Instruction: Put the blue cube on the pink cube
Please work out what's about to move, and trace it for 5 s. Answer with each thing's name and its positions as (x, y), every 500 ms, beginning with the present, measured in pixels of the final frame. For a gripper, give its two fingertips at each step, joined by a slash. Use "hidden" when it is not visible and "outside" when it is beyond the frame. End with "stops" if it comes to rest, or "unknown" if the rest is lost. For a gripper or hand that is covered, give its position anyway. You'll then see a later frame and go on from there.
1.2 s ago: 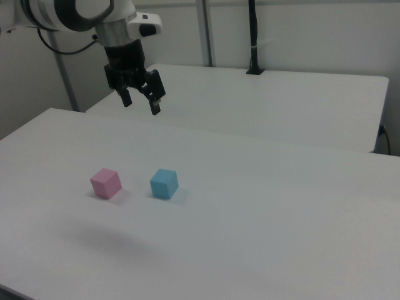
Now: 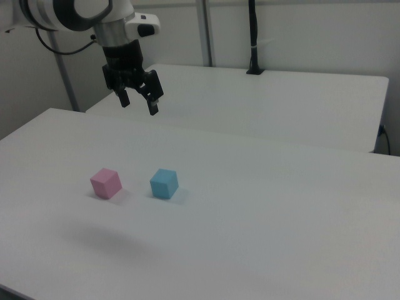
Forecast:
blue cube: (164, 184) (164, 184) (164, 184) (164, 184) (164, 184) (164, 184) (164, 184) (164, 184) (164, 183) (154, 181) (123, 175)
robot gripper: (126, 106)/(154, 114) (126, 106)/(153, 114) (125, 107)/(153, 114) (133, 115)/(163, 121) (140, 130)/(169, 134) (141, 147)/(169, 150) (143, 165)/(170, 166) (147, 172)/(171, 175) (151, 173)/(172, 179) (144, 171)/(162, 180) (113, 165)/(131, 175)

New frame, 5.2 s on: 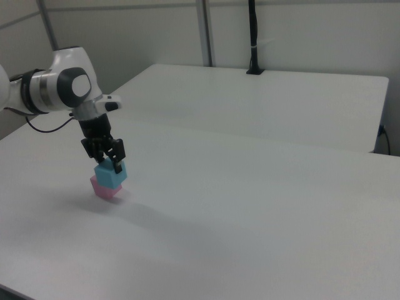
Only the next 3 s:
blue cube: (111, 173) (105, 171) (100, 170) stops
robot gripper: (101, 163)/(119, 172) (96, 161)/(113, 171) (91, 159)/(107, 169) (91, 148)/(107, 157) (95, 132)/(112, 138) (109, 122)/(133, 128) (120, 116)/(149, 121)

